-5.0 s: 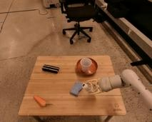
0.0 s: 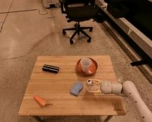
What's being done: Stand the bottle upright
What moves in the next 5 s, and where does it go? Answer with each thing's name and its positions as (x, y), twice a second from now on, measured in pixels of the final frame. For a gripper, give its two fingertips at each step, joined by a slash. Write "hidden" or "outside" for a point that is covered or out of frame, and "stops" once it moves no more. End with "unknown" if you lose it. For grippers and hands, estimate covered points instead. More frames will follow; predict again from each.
small clear bottle with white cap: (90, 86) (90, 86) (90, 86) (90, 86) (89, 86) (89, 86) (89, 85) (89, 85) (89, 84) (90, 83) (91, 82)
robot's right gripper: (88, 87)/(88, 85) (88, 87)/(88, 85) (88, 87)/(88, 85) (88, 87)/(88, 85) (88, 87)/(88, 85) (87, 87)/(87, 85) (87, 87)/(87, 85) (87, 87)/(87, 83) (87, 87)/(87, 83) (87, 91)/(89, 78) (89, 92)/(92, 76)

